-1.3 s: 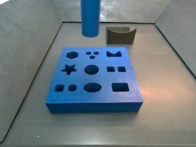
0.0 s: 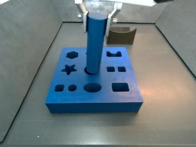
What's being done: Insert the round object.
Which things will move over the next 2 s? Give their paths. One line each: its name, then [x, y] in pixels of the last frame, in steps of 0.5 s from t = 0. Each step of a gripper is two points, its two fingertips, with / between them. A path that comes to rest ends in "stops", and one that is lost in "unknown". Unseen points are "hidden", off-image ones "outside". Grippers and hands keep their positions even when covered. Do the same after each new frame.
blue cylinder: [95, 44] [93, 45] [92, 53] [89, 57] [88, 60]
blue block with shaped holes: [94, 79] [94, 79] [93, 79] [90, 78] [89, 78]
robot gripper: [85, 33]/[107, 36] [83, 34]/[104, 37] [83, 42]/[104, 46] [80, 48]/[99, 51] [78, 51]/[97, 54]

